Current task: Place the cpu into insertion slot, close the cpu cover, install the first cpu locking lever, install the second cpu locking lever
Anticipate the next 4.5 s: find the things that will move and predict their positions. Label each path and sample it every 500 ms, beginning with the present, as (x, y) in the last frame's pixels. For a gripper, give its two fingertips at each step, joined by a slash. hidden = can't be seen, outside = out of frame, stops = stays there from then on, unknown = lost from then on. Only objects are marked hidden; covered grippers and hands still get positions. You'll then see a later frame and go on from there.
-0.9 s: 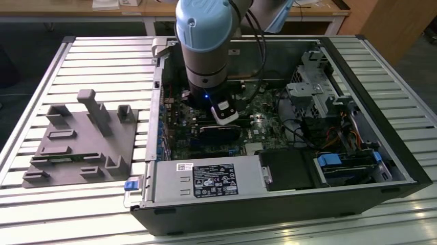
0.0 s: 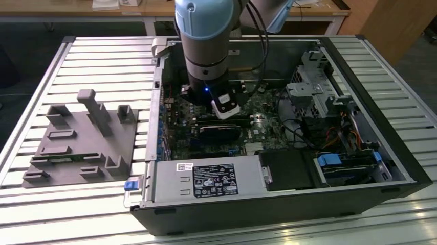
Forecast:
gripper: (210, 113)/(210, 113) (212, 115)/(212, 115) (216, 115)/(216, 115) (221, 114)/(220, 114) (225, 113)/(224, 113) (225, 111)/(225, 111) (226, 109)/(226, 109) (227, 107)/(227, 107) stops

